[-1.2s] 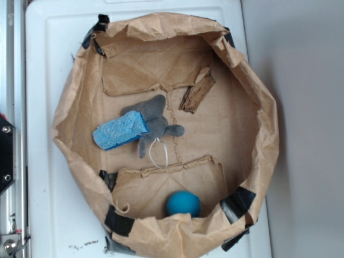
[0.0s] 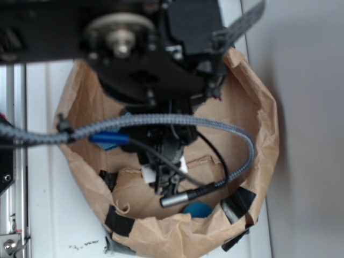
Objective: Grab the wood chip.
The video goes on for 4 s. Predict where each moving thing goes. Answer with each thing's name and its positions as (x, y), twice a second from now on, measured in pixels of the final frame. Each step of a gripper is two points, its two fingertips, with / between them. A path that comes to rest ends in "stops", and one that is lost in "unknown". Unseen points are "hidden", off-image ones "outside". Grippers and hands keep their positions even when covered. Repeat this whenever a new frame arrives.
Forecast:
blue ball: (197, 216) (193, 213) (190, 211) (192, 209) (191, 210) (193, 210) (195, 209) (193, 210) (192, 211)
black robot gripper: (160, 97)/(164, 168) (172, 94)/(190, 156) (184, 91)/(215, 143) (177, 89)/(212, 132) (166, 75)/(205, 120) (168, 63)/(208, 107) (188, 78)/(222, 116) (184, 83)/(208, 112) (177, 87)/(192, 111)

